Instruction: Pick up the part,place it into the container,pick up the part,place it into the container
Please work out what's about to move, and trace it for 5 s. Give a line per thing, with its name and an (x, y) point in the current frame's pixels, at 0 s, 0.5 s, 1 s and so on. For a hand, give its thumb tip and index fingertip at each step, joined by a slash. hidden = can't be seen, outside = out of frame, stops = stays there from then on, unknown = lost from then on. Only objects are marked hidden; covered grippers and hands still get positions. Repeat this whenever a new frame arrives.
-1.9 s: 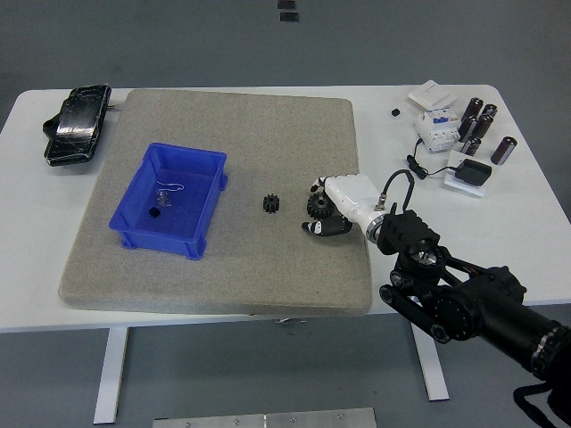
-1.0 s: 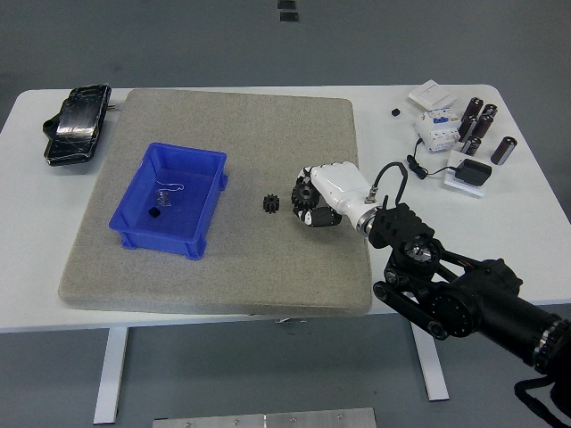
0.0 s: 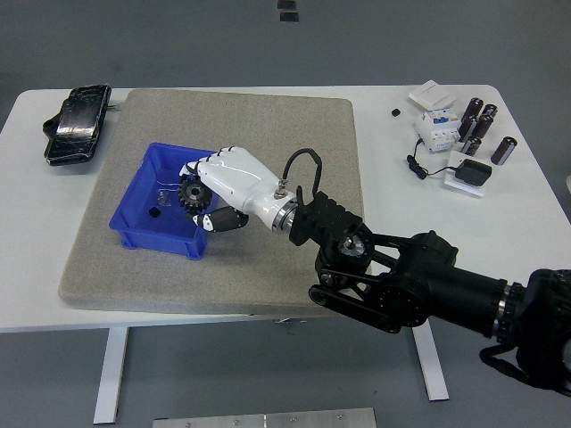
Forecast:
large black gear: (194, 194) (203, 204) (205, 216) (203, 208) (200, 197) (205, 203) (200, 223) (194, 232) (207, 239) (216, 243) (209, 251)
small black gear: hidden hidden hidden hidden hidden hidden (271, 203) (271, 203) (282, 208) (291, 210) (291, 211)
blue plastic bin: (170, 201) (170, 201) (169, 201) (169, 201) (186, 205) (197, 208) (197, 208) (196, 209) (211, 215) (219, 218) (212, 225)
beige foam mat: (227, 205) (227, 205) (227, 205) (227, 205) (227, 205) (227, 205) (227, 205) (227, 205) (235, 210) (244, 212) (244, 212)
white five-fingered robot hand: (190, 216)/(181, 176) (198, 224)/(190, 185) (203, 234)/(192, 197) (201, 225)/(191, 189) (198, 215)/(189, 178) (201, 216)/(191, 178) (192, 212)/(193, 151) (236, 163)/(253, 103) (272, 190)/(277, 152) (273, 210)/(274, 176) (276, 212)/(278, 183)
human hand on the left: outside outside outside (112, 137)/(120, 189) (139, 136)/(132, 171) (103, 71)/(95, 87) outside (95, 41)/(103, 67) (153, 108)/(122, 111) (161, 110)/(129, 113) (161, 108)/(130, 113)
human hand on the right: outside outside outside outside outside (236, 19)/(246, 19) (218, 43)/(228, 44) (307, 103)/(337, 102) (327, 125)/(359, 125) (256, 119)/(265, 122) (205, 158)/(215, 164)

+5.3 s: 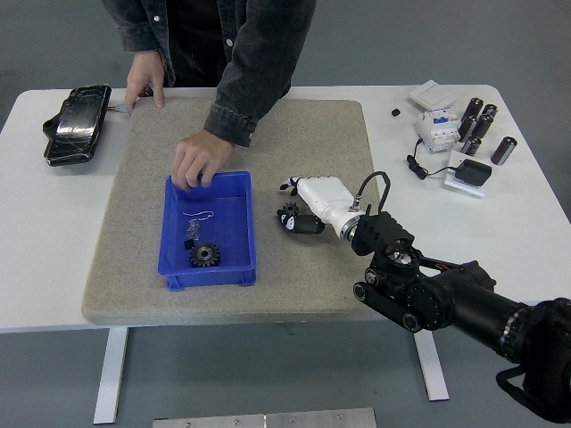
small black gear: (291, 211) (291, 211) (290, 211) (290, 211) (290, 211) (290, 212) (291, 209) (289, 199) (259, 193) (219, 196) hidden
white five-fingered robot hand: (278, 213)/(280, 188) (279, 209)/(281, 193) (291, 200)/(285, 187) (288, 193)/(286, 175) (277, 226)/(288, 179) (283, 224)/(292, 193) (289, 218)/(294, 200) (289, 207)/(292, 190) (259, 202)/(262, 184) (213, 214)/(212, 189) (218, 207)/(218, 171)
human hand on the left: (161, 107)/(130, 112) (161, 107)/(130, 112) (117, 32)/(121, 52) outside outside outside outside outside outside outside outside
human hand on the right: (175, 182)/(185, 189) (279, 107)/(294, 113) (266, 53)/(276, 56) (61, 60)/(68, 62) outside outside (73, 90)/(88, 91) (116, 141)/(135, 151) (45, 111)/(62, 123) outside outside

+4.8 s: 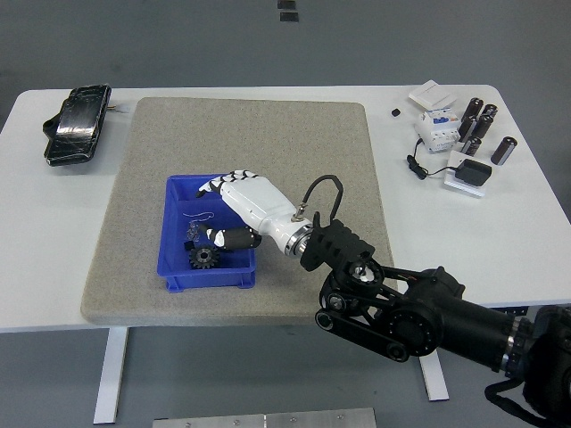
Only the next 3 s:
white five-fingered robot hand: (201, 227)/(197, 195) (244, 177)/(250, 135) (337, 146)/(349, 119) (395, 147)/(397, 134) (381, 155)/(382, 133) (387, 151)/(387, 129) (414, 130)/(414, 108)

